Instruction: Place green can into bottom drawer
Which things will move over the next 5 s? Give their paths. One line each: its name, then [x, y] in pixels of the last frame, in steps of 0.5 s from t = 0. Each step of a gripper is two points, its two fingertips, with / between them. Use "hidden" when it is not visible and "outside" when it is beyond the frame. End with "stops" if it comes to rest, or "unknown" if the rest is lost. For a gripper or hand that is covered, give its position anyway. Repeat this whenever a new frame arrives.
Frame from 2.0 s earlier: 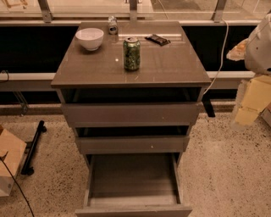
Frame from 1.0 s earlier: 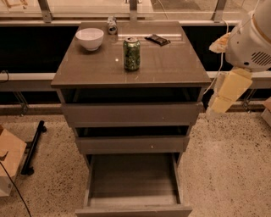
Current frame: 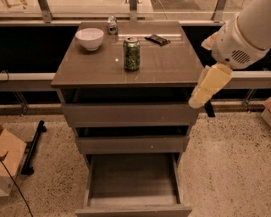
robot gripper: [194, 105]/[202, 45] [180, 95]/[192, 40] [169, 86]/[184, 37] [165, 85]/[183, 37] [156, 82]/[175, 38] [145, 78]/[165, 38] [134, 74]/[154, 39] [130, 70]/[149, 39] [125, 66]/[144, 39] [120, 63]/[137, 38] [116, 60]/[129, 42]

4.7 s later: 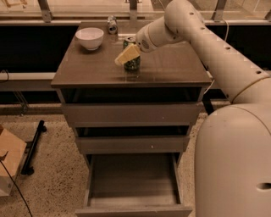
green can: [132, 54] [127, 54] [130, 55] [138, 57] [146, 70] [150, 88] [152, 109] [155, 129] [154, 133] [151, 135] [149, 143]
robot gripper: [117, 62]/[134, 38] [116, 59]/[126, 43] [120, 58]/[129, 45] [128, 60]/[137, 45] [134, 74]/[144, 56] [137, 94]/[147, 72] [140, 115]/[149, 95] [143, 134]/[152, 116] [143, 138]/[151, 120] [140, 140]/[148, 122] [138, 147]/[147, 130]

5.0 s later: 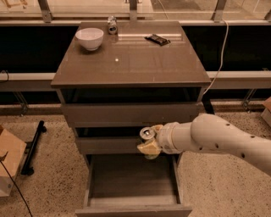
green can: [149, 143] [149, 148] [151, 153] [152, 158] [150, 160] [148, 162] [146, 164] [145, 167] [144, 168] [141, 169] [140, 171]
robot gripper: [138, 147]/[147, 130] [138, 151]/[147, 135] [141, 156]/[149, 141] [142, 161]/[150, 147] [140, 163]/[148, 149] [138, 165]/[146, 151] [137, 167]/[145, 154] [136, 169]/[144, 157] [135, 171]/[143, 159] [133, 171]/[141, 160] [131, 173]/[139, 162]

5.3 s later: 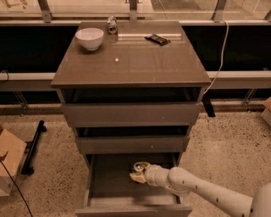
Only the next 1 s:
green can: [138, 173] [139, 177] [140, 179]
robot gripper: [130, 175]/[138, 164] [130, 179]/[138, 168] [132, 181]/[139, 171]

